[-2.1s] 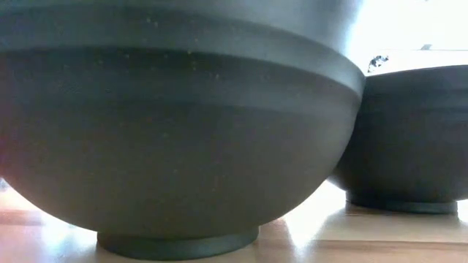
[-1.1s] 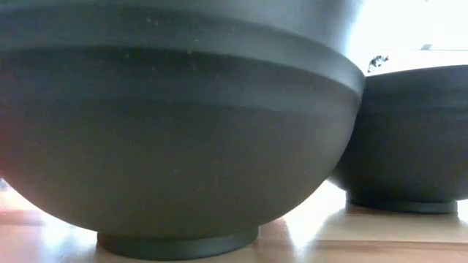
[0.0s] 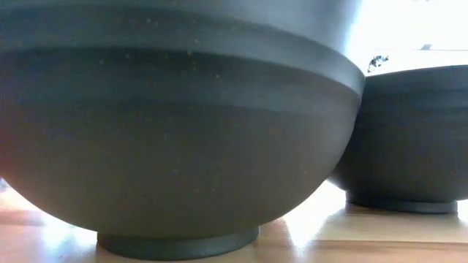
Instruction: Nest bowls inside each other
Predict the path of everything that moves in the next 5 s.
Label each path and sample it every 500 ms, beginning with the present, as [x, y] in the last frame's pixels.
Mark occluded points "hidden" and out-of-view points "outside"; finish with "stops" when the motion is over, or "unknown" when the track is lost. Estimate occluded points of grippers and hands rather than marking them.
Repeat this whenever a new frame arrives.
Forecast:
black bowl: [408, 137] [408, 137] [408, 137] [408, 137] [408, 137] [408, 137] [408, 137] [417, 137] [437, 137] [456, 137] [462, 137]

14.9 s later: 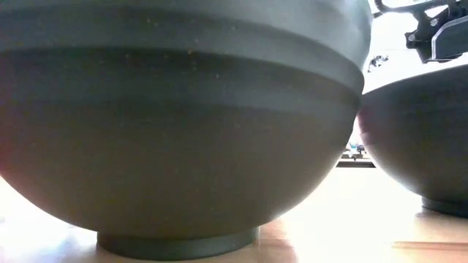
black bowl: [467, 137] [443, 120] [410, 41] [344, 4] hidden hidden hidden hidden hidden hidden hidden

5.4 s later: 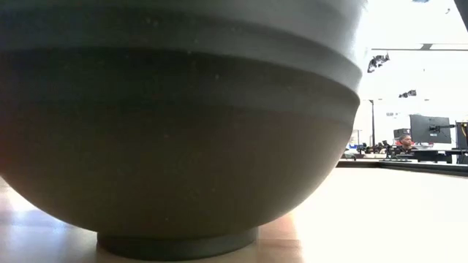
black bowl: [170, 133] [170, 133] [170, 133] [170, 133] [170, 133] [170, 133] [170, 133] [170, 133] [170, 133] [197, 133] [197, 133]
black bowl: [170, 80] [170, 80] [170, 80] [170, 80] [170, 80] [170, 80] [170, 80] [170, 80] [170, 80] [196, 80] [196, 80]

